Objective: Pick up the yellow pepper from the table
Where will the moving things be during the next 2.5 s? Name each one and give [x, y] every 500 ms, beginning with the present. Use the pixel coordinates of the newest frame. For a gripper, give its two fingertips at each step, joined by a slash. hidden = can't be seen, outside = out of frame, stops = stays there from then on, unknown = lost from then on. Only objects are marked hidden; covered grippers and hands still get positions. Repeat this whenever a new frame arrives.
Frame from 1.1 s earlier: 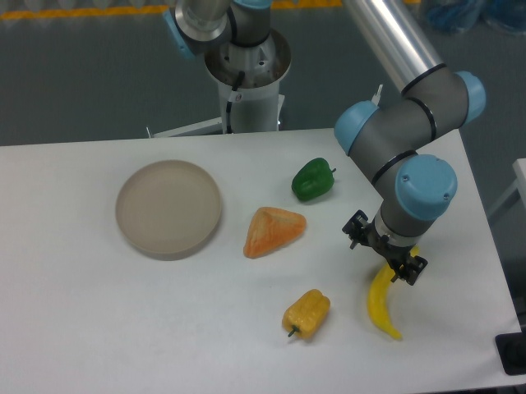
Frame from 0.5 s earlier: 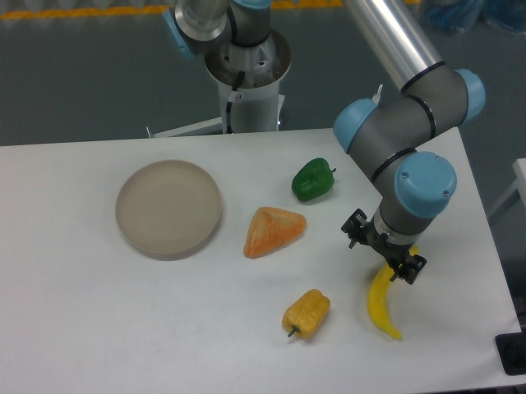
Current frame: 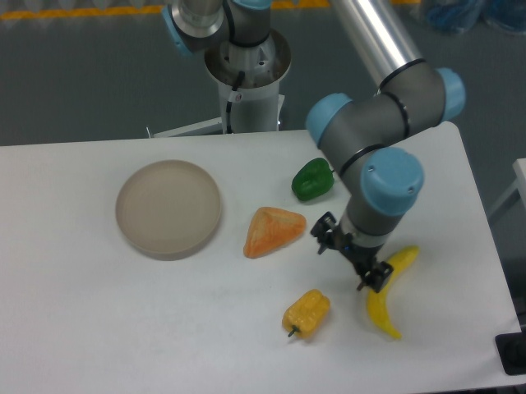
yellow pepper: [307, 314] [307, 314] [305, 314] [307, 307] [342, 268] [369, 238]
gripper: [360, 284]/[324, 251] [336, 317]/[298, 288] [323, 325]/[284, 300] [305, 319]/[295, 312] [345, 281]/[334, 274] [382, 240]/[372, 232]

